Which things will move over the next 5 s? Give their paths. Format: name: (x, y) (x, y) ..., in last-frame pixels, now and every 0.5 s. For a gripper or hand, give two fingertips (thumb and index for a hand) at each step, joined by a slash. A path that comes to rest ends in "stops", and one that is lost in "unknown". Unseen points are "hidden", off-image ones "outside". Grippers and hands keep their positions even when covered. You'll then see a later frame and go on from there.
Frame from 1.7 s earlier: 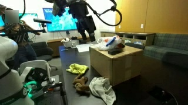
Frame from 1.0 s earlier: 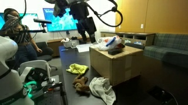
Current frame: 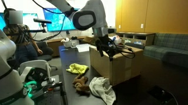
blue and white tube: (111, 41) (111, 42) (111, 42) (110, 42) (109, 42) (108, 43) (108, 43) (109, 43) (111, 42) (114, 41) (117, 40)
human hand on the left: outside outside outside (35, 33)/(37, 33) (33, 33)/(36, 33) (32, 33)/(35, 33) (33, 34)/(35, 34) (33, 34)/(35, 34) (32, 31)/(34, 32) (30, 29)/(33, 29) (28, 26)/(30, 27)
gripper: (111, 61)/(103, 57) (121, 49)/(112, 47) (125, 44)/(116, 43) (125, 40)/(116, 39) (123, 43)/(114, 41) (124, 43)/(115, 40) (122, 42)/(113, 39) (117, 43)/(108, 41) (117, 47)/(109, 45) (117, 45)/(113, 45) (119, 38)/(117, 38)

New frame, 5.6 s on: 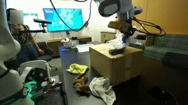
white plastic bag with red print: (120, 40) (133, 49) (145, 59) (148, 80) (145, 102) (142, 101) (140, 101) stops
blue and white tube: (125, 39) (126, 49) (126, 59) (123, 74) (118, 94) hidden hidden hidden hidden hidden hidden
human hand on the left: (18, 26)/(21, 27) (16, 25)/(19, 26) (12, 24)/(15, 24) (11, 23)/(13, 23) (18, 27)/(21, 27) (18, 26)/(21, 27) (17, 26)/(20, 26) (30, 23)/(33, 25) (35, 26)/(38, 27) (40, 28)/(43, 28) (40, 33)/(43, 33)
gripper: (128, 38)/(127, 38) (132, 49)/(131, 47) (132, 62)/(131, 60) (130, 78)/(130, 75) (127, 101)/(127, 98) (129, 81)/(127, 77) (132, 68)/(128, 64) (135, 39)/(127, 40) (133, 27)/(123, 31) (132, 28)/(123, 31) (130, 31)/(122, 33)

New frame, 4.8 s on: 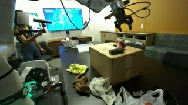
red plush vegetable with green leaves: (121, 45) (121, 45) (121, 45) (121, 45) (121, 45) (121, 45) (121, 45) (122, 45) (124, 43) (129, 46) (130, 55)
human hand on the left: (40, 32)/(43, 33) (40, 33)/(43, 34) (39, 35)/(42, 35) (39, 35)/(42, 36) (39, 36)/(41, 37) (38, 37)/(41, 38) (36, 36)/(39, 37) (33, 34)/(35, 35) outside outside (14, 29)/(16, 30)
gripper: (131, 29)/(122, 32) (129, 33)/(121, 34) (127, 38)/(119, 38) (123, 41)/(115, 40) (121, 44)/(114, 43) (122, 45)/(115, 44) (122, 47)/(119, 46) (121, 46)/(120, 46) (123, 42)/(122, 42) (128, 45)/(127, 45) (129, 53)/(128, 52)

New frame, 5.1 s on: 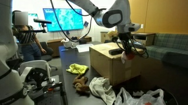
white plastic bag with red print: (140, 101) (140, 101) (140, 101) (141, 101) (144, 101) stops
red plush vegetable with green leaves: (130, 56) (117, 69) (112, 78) (110, 90) (108, 99) (107, 102) stops
human hand on the left: (14, 29)/(16, 30) (8, 27)/(11, 28) (14, 28)/(17, 29) (16, 29)/(19, 29) (19, 27)/(22, 28) (23, 26)/(26, 27) (27, 25)/(30, 26) (30, 30)/(33, 31) (31, 32)/(34, 33) (32, 34)/(34, 34) (32, 35)/(34, 36)
human hand on the right: (45, 51)/(45, 53) (44, 51)/(44, 53) (43, 51)/(43, 54) (41, 52)/(42, 54) (41, 52)/(42, 54) (42, 52)/(42, 55) (42, 52)/(42, 55) (43, 52)/(43, 54) stops
gripper: (128, 54)/(127, 54) (112, 69)/(112, 68) (106, 76)/(106, 75) (104, 86)/(104, 85) (103, 94)/(106, 89) (110, 91)/(114, 83) (124, 62)/(123, 57) (123, 44)/(121, 43) (122, 46)/(120, 44) (117, 47)/(115, 45) (119, 49)/(114, 47)

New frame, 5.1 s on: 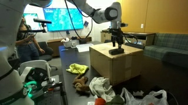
black rectangular case: (116, 52) (117, 52) (117, 52) (118, 53) (119, 54) (123, 54) (125, 53) (124, 59) (118, 70) (113, 77) (112, 84)
human hand on the left: (32, 35)/(34, 36) (31, 35)/(34, 36) (31, 35)/(33, 36) (30, 35)/(32, 36) (26, 34)/(29, 35) (20, 29)/(23, 30) (19, 26)/(22, 27) (16, 25)/(19, 26) (18, 27)/(21, 28) (16, 28)/(19, 29) (16, 28)/(19, 29)
gripper: (120, 49)/(115, 47) (124, 52)/(117, 50) (126, 54)/(119, 51) (125, 54)/(120, 53) (126, 55)/(121, 53) (130, 56)/(125, 54) (133, 53)/(128, 51) (132, 62)/(127, 58) (124, 76)/(122, 71) (118, 84)/(117, 78) (115, 93)/(116, 86)

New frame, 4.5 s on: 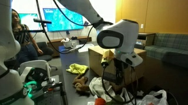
black rectangular case: (112, 78) (112, 85) (112, 91) (113, 99) stops
large cardboard box: (117, 65) (117, 65) (117, 65) (117, 65) (117, 64) (116, 63) stops
human hand on the left: (16, 28)/(18, 29) (16, 28)/(19, 29) (17, 28)/(20, 29) (18, 28)/(20, 29) (17, 28)/(20, 28) (17, 27)/(20, 28) (16, 27)/(19, 28) (15, 28)/(17, 29) (12, 31)/(14, 32) (11, 32)/(14, 33) (13, 32)/(15, 33)
gripper: (117, 85)/(117, 78) (115, 94)/(117, 87) (115, 102)/(118, 95) (117, 104)/(123, 93) (118, 90)/(120, 80) (114, 82)/(112, 73) (108, 86)/(106, 77) (105, 84)/(100, 77) (102, 73)/(95, 69) (99, 72)/(92, 68) (99, 78)/(92, 73)

